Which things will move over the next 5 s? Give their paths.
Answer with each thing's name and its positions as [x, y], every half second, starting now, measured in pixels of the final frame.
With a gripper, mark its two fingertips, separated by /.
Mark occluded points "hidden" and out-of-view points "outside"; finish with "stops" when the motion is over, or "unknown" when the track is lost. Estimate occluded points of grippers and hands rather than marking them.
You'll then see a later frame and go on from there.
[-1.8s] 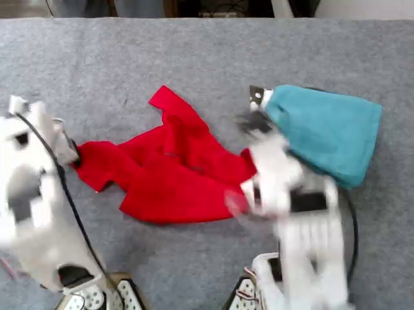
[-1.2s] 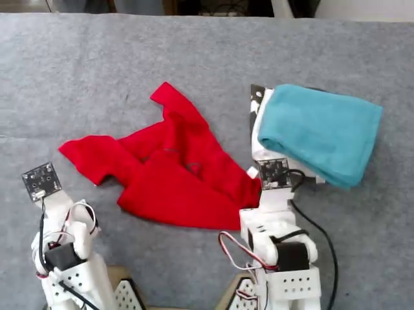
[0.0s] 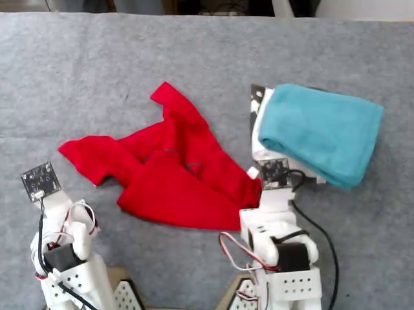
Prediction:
red T-shirt: [170, 170] [170, 170] [172, 167] [173, 166] [167, 169] [166, 169] [166, 170] [164, 167] [138, 162] [92, 174] [81, 186]
left gripper: [89, 226]/[73, 229] [92, 223]/[76, 227] [84, 207]/[65, 209] [83, 184]/[60, 184] [115, 147]/[84, 148] [166, 158]/[133, 160] [160, 160]/[143, 161] [137, 159]/[131, 157] [111, 143]/[104, 142] outside outside
right gripper: [261, 196]/[268, 195] [261, 196]/[268, 195] [270, 182]/[278, 181] [267, 177]/[278, 174] [230, 196]/[246, 187] [233, 197]/[249, 187] [235, 195]/[252, 185] [240, 188]/[259, 180] [228, 161]/[249, 153] [172, 133]/[194, 123] [143, 146]/[157, 138]

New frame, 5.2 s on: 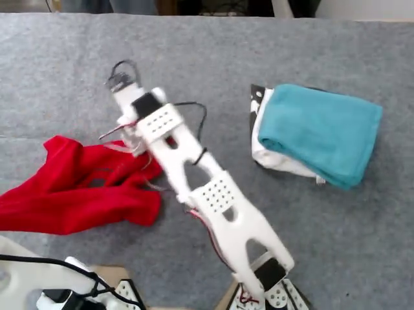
red T-shirt: [80, 187] [88, 180] [104, 175] [120, 170] [133, 173] [139, 189] [144, 202] [140, 203] stops
left gripper: outside outside outside outside [41, 105]/[34, 108] [20, 164]/[15, 168] [3, 212]/[0, 216] [5, 218]/[0, 221] [5, 216]/[0, 220] outside outside
right gripper: [140, 154]/[149, 149] [168, 123]/[175, 119] [184, 145]/[191, 141] [201, 167]/[207, 162] [201, 180]/[209, 173] [177, 181]/[190, 170] [158, 180]/[174, 167] [158, 173]/[171, 162] [157, 164]/[173, 152] [154, 179]/[169, 167] [158, 174]/[172, 162]

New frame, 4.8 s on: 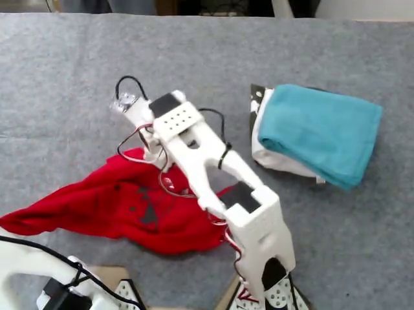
red T-shirt: [139, 205] [139, 205] [139, 205] [140, 200] [153, 171] [162, 193] [158, 196] stops
left gripper: outside outside outside outside [30, 147]/[25, 151] [63, 171]/[54, 176] [34, 210]/[28, 214] [43, 222]/[36, 226] [51, 233]/[44, 238] stops
right gripper: [160, 171]/[174, 160] [155, 179]/[169, 167] [158, 188]/[166, 181] [163, 159]/[170, 153] [209, 119]/[216, 114] [219, 194]/[226, 188] [236, 196]/[244, 190] [200, 175]/[212, 167] [164, 154]/[180, 144] [160, 154]/[171, 147] [162, 154]/[169, 150]

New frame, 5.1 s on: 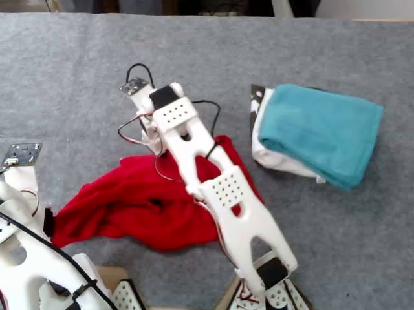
red T-shirt: [158, 197] [157, 184] [156, 172] [155, 159] stops
left gripper: [54, 234]/[47, 238] [55, 194]/[43, 199] [56, 153]/[40, 160] [57, 113]/[37, 121] [59, 110]/[37, 119] [67, 117]/[47, 125] [70, 119]/[51, 127] [71, 121]/[54, 128] [68, 118]/[52, 125] [63, 119]/[48, 125] [63, 121]/[49, 126]
right gripper: [162, 154]/[169, 150] [178, 126]/[185, 122] [194, 98]/[201, 95] [210, 69]/[217, 67] [209, 76]/[217, 74] [209, 83]/[217, 81] stops

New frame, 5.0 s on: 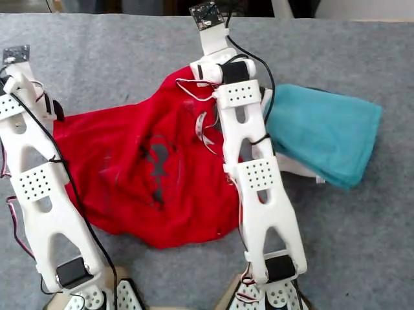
red T-shirt: [155, 162] [155, 162] [156, 162] [157, 161] [154, 153] [140, 122] [154, 141] [135, 143] [105, 125] [112, 137] [116, 147]
left gripper: [63, 121]/[49, 126] [63, 123]/[53, 127] [65, 125]/[58, 128] [66, 124]/[61, 126] [52, 103]/[46, 106] outside outside outside outside outside [21, 154]/[16, 158]
right gripper: [210, 85]/[217, 83] [210, 85]/[217, 83] [210, 85]/[217, 83] [208, 82]/[216, 80] [196, 72]/[204, 69] [203, 26]/[212, 25] [260, 0]/[273, 0] [227, 2]/[239, 0] [166, 18]/[175, 14] [174, 55]/[182, 51] [173, 92]/[181, 88]

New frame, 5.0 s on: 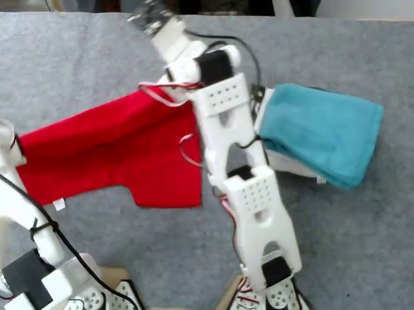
red T-shirt: [116, 147] [111, 151] [111, 152] [111, 154] [111, 155] [111, 155] [111, 156] [110, 156] [110, 155] [109, 155] [104, 154]
left gripper: [21, 154]/[16, 158] [17, 181]/[11, 185] [23, 192]/[17, 196] [19, 198]/[14, 202] [23, 202]/[15, 206] [27, 205]/[17, 209] outside outside outside [12, 152]/[2, 157] [3, 146]/[0, 151]
right gripper: [173, 92]/[181, 88] [179, 127]/[186, 121] [183, 150]/[190, 145] [188, 161]/[195, 156] [187, 169]/[196, 162] [187, 177]/[197, 169] [184, 177]/[198, 166] [173, 181]/[188, 170] [159, 191]/[169, 181] [144, 201]/[151, 192] [145, 195]/[153, 186]

